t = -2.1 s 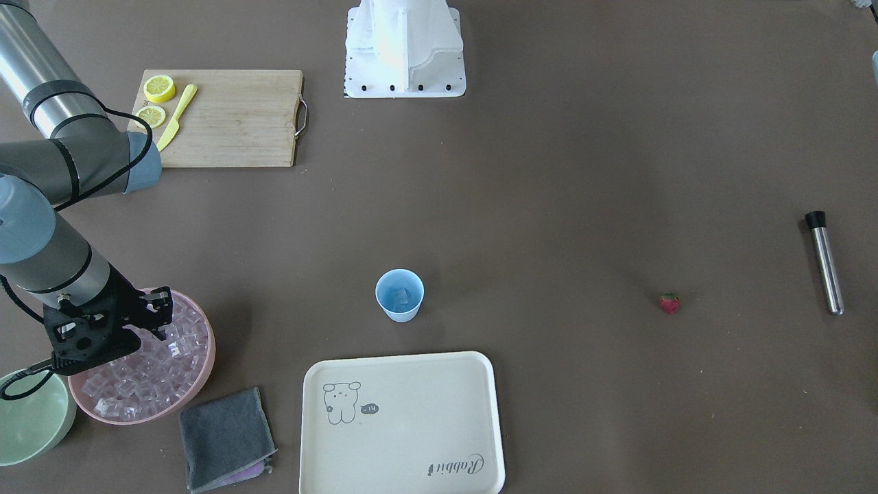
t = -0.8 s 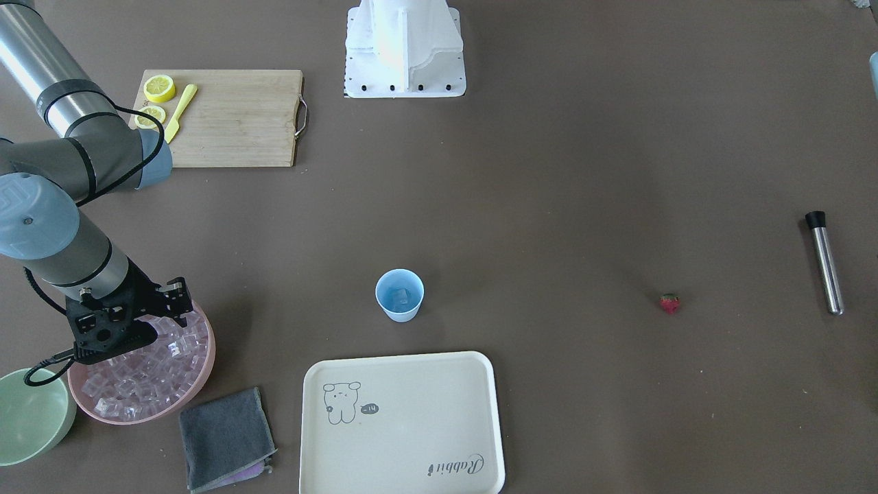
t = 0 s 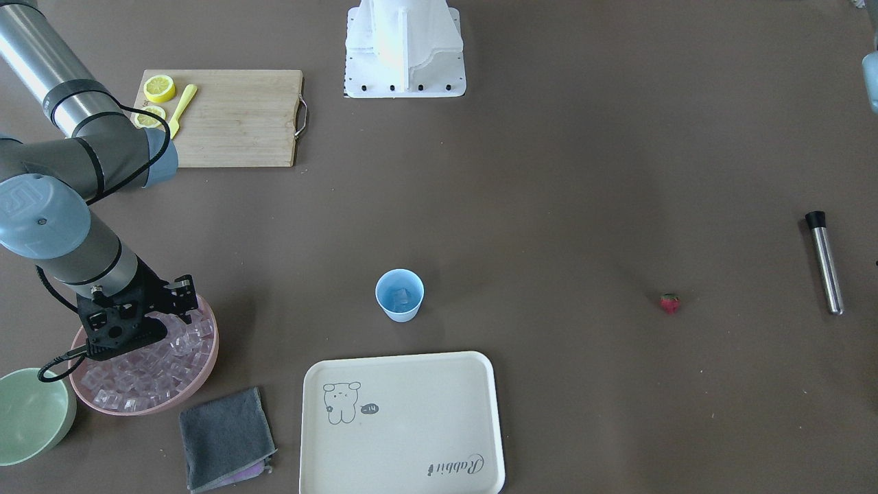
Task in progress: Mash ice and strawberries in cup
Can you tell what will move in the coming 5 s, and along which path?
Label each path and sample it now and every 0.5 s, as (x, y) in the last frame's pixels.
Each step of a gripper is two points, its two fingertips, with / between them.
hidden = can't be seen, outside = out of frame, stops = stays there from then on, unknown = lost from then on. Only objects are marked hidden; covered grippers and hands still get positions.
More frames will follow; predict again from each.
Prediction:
robot's right gripper: (190, 321)/(156, 333) (183, 325)/(162, 332) (156, 336)/(156, 336) (163, 333)/(162, 333) (182, 321)/(142, 335) (182, 318)/(123, 338) (180, 318)/(123, 337) (182, 319)/(132, 336) (185, 320)/(145, 333) (181, 324)/(144, 336) (171, 329)/(154, 335)

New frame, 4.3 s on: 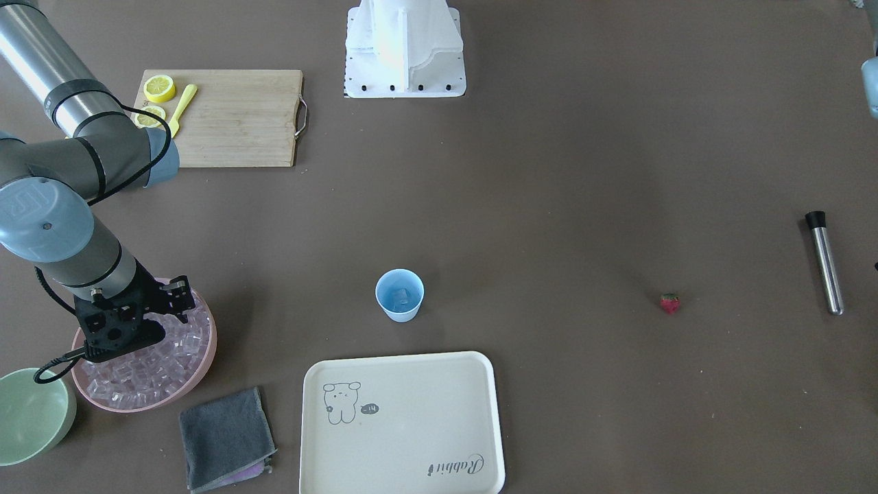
clear ice cube: hidden hidden hidden (147, 328) (200, 343) (254, 359) (310, 344) (365, 321) (402, 303) stops
robot's right gripper: (185, 321)/(146, 334) (176, 327)/(149, 336) (170, 330)/(155, 335) (156, 331)/(140, 336) (176, 347)/(158, 353) (252, 362)/(233, 369) (356, 352)/(338, 359) (413, 319)/(398, 326) (410, 309)/(396, 316) (409, 303)/(395, 310) (411, 294)/(393, 303)

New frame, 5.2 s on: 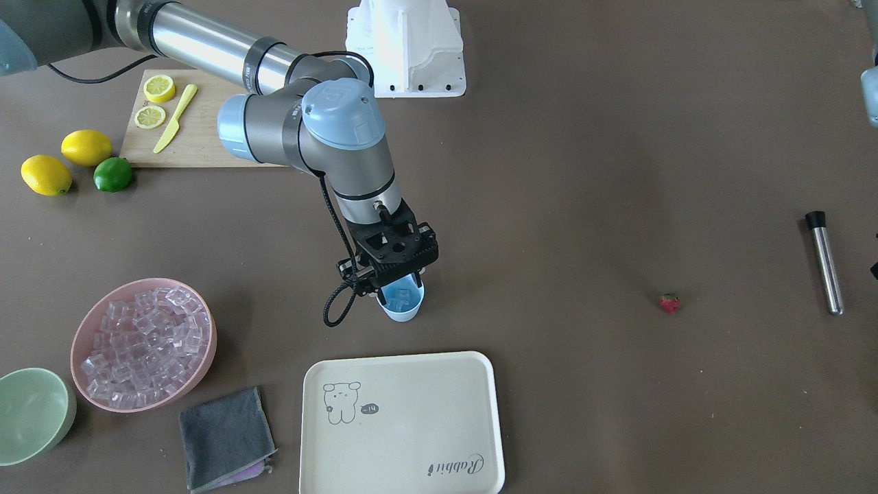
robot's left gripper: outside outside outside outside/(830, 320) (799, 329)/(736, 315) (730, 317)/(672, 305) (722, 310)/(668, 301) (731, 316)/(681, 308) (699, 312)/(650, 302) stops
robot's right gripper: (417, 288)/(389, 302) (413, 287)/(358, 314) (358, 313)/(295, 341) (220, 331)/(146, 357) (83, 310)/(3, 329) outside outside outside outside stops

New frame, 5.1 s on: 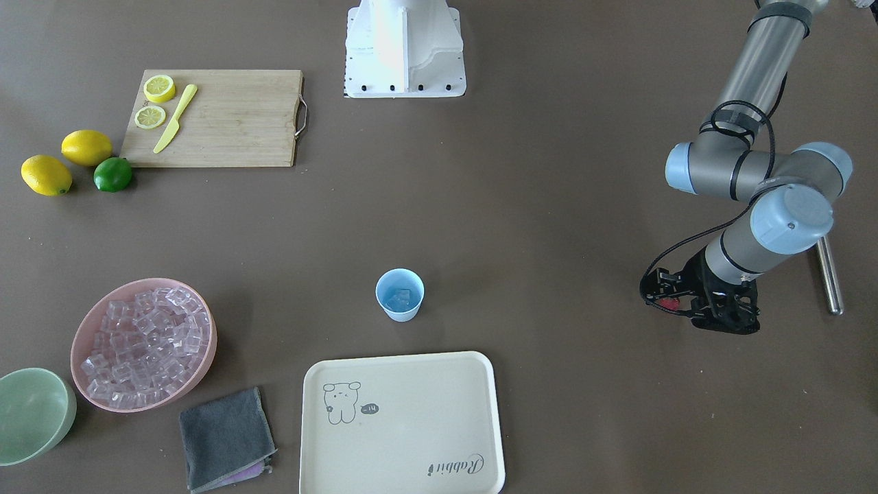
red strawberry: (668, 303) (669, 303) (670, 303) (660, 305) (639, 308) (614, 311) (537, 301) (472, 298) (439, 290) (407, 282) (401, 286)
robot's left gripper: (696, 307)/(652, 300) (691, 307)/(653, 301) (691, 307)/(655, 302) (678, 309)/(662, 306) (674, 320)/(656, 315) (627, 317)/(607, 308) (551, 310)/(531, 298) (477, 307)/(459, 296) (430, 292)/(414, 281) (414, 290)/(399, 279) (412, 292)/(397, 281)

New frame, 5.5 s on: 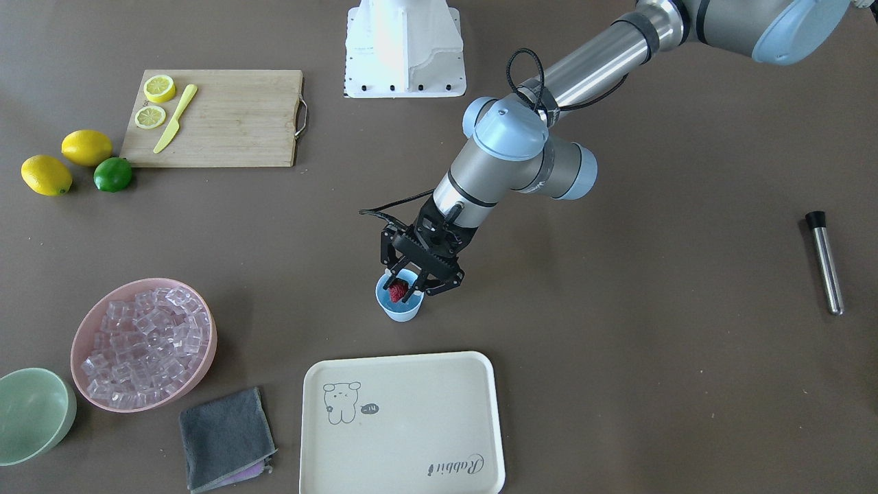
robot's left gripper: (406, 299)/(391, 288) (412, 308)/(387, 290) (448, 328)/(402, 297) (603, 351)/(549, 325) (809, 321)/(756, 310) outside/(836, 299) outside/(849, 295) outside/(851, 289) outside/(853, 288) outside/(840, 291) (872, 299)/(825, 291)
robot's right gripper: outside outside outside outside outside outside outside outside (5, 253)/outside stops

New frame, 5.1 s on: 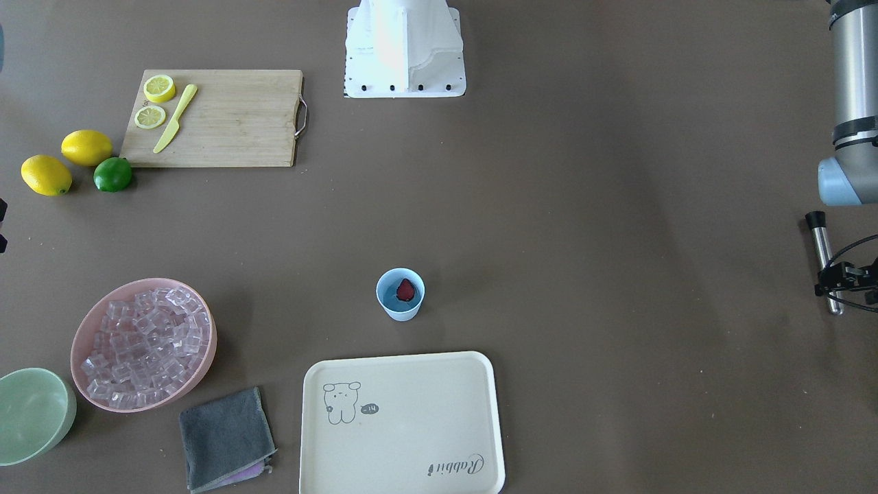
steel muddler with black tip: (825, 262) (825, 262) (825, 262) (823, 263) (822, 263) (834, 278) (806, 298) (778, 318) (676, 310) (562, 297) (449, 285)
robot's left gripper: (870, 299)/(823, 291) (863, 296)/(818, 289) (859, 292)/(816, 285) (850, 290)/(812, 284) (837, 291)/(820, 288) (859, 311)/(842, 308) outside/(869, 335) (813, 353)/(792, 343) (708, 351)/(689, 339) (564, 331)/(547, 318) (455, 305)/(439, 289)
robot's right gripper: (1, 251)/outside outside outside outside (5, 258)/outside (20, 259)/outside (30, 257)/outside (28, 258)/outside stops

